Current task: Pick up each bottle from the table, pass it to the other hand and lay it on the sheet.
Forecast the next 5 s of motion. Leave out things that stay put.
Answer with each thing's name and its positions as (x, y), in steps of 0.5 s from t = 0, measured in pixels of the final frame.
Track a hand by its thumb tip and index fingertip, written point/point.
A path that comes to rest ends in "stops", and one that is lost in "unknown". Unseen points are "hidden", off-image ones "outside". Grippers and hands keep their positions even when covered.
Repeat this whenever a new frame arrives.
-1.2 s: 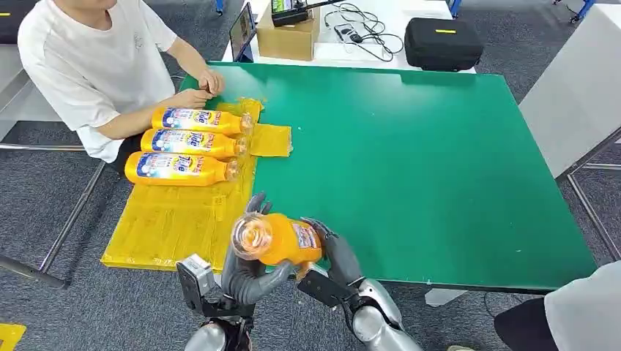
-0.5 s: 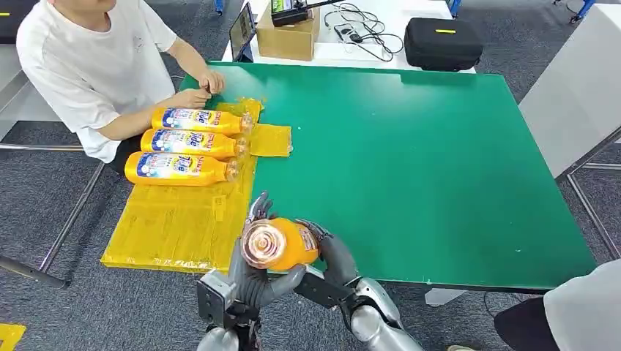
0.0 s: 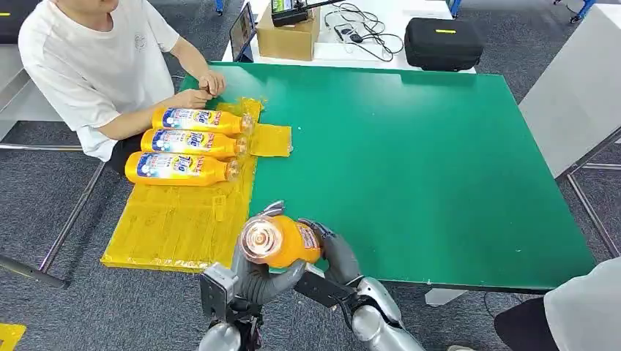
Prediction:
orange detergent bottle: (282, 241) (283, 238) (275, 229) (250, 189) (201, 200) (211, 206) (220, 212) (228, 216) stops
left robot hand: (302, 263)/(282, 204) (297, 252)/(279, 207) (287, 235)/(259, 199) (258, 207)/(249, 164) (224, 216)/(227, 179) (244, 220)/(244, 183) (263, 223)/(261, 186) (282, 227)/(271, 175) (275, 213)/(240, 151) (261, 213)/(213, 156) (252, 229)/(204, 182)
right robot hand: (293, 266)/(298, 220) (290, 269)/(299, 213) (283, 261)/(299, 202) (307, 242)/(318, 187) (321, 270)/(325, 210) (329, 270)/(331, 214) (337, 270)/(337, 217) (349, 273)/(352, 219) (367, 279)/(375, 221) (383, 281)/(400, 222) (396, 279)/(426, 222)
human hand on the left: (207, 92)/(213, 96) (207, 91)/(213, 95) (207, 92)/(213, 96) (206, 92)/(212, 96) (206, 92)/(212, 95) (206, 92)/(212, 95) (207, 92)/(213, 96) (206, 91)/(213, 95) (196, 81)/(203, 87) (200, 67)/(205, 68) (218, 54)/(219, 44)

